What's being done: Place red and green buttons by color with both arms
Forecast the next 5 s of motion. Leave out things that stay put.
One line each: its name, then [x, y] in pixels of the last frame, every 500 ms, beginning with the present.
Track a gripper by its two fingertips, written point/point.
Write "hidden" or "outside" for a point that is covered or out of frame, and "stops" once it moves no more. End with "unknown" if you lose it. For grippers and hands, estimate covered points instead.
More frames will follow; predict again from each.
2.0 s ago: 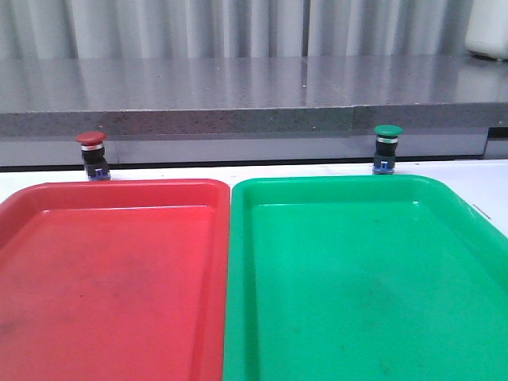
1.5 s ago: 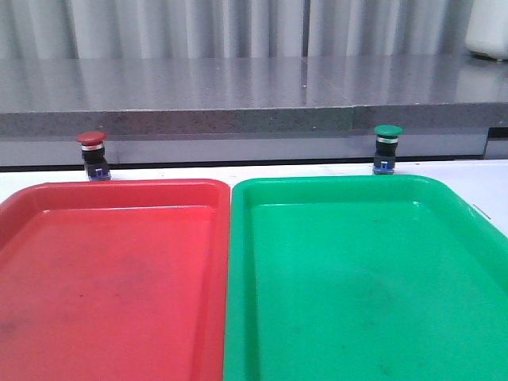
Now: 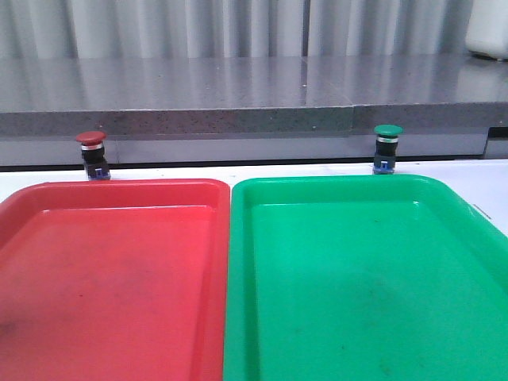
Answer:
red push button: [94, 156] [94, 156] [94, 156] [91, 155] [66, 92] [31, 42] [24, 111] [45, 183] [60, 214] [61, 228] [63, 239]
left gripper: outside [15, 101]/[87, 101] [48, 144]/[113, 144] [67, 153]/[110, 151] [47, 86]/[82, 82] [10, 28]/[49, 24] [3, 100]/[46, 95] [24, 177]/[69, 174] [34, 194]/[83, 193] [26, 184]/[83, 184] [16, 149]/[70, 150]

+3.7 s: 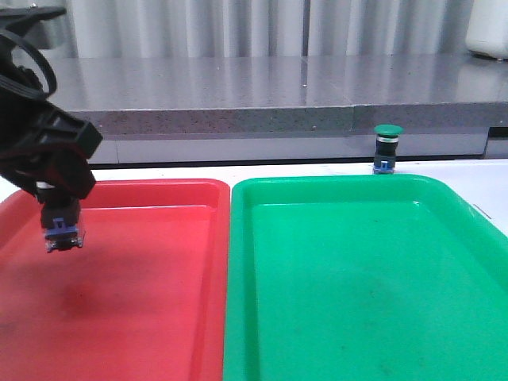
red push button: [59, 206] [60, 220] [62, 234] [63, 239] stops
left gripper: [38, 199]/[83, 198] [30, 189]/[83, 189] [23, 179]/[83, 180] [7, 89]/[37, 90] outside outside outside outside outside outside outside
right gripper: outside outside outside outside outside outside outside outside [480, 75]/[506, 60] [401, 106]/[454, 94] [369, 134]/[417, 125]

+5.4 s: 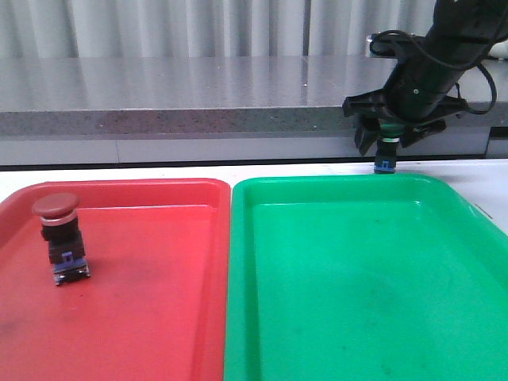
green push button: [387, 149] [391, 147] [408, 73] [445, 68] [450, 149] [421, 204] [412, 223] stops
right gripper: [362, 155]/[403, 147] [373, 146]/[405, 136] [386, 72]/[423, 57] [419, 68]/[463, 51] [424, 147]/[468, 132] [398, 203]/[439, 188] [387, 224]/[429, 208] [400, 176]/[446, 154] [481, 102]/[495, 78] outside outside

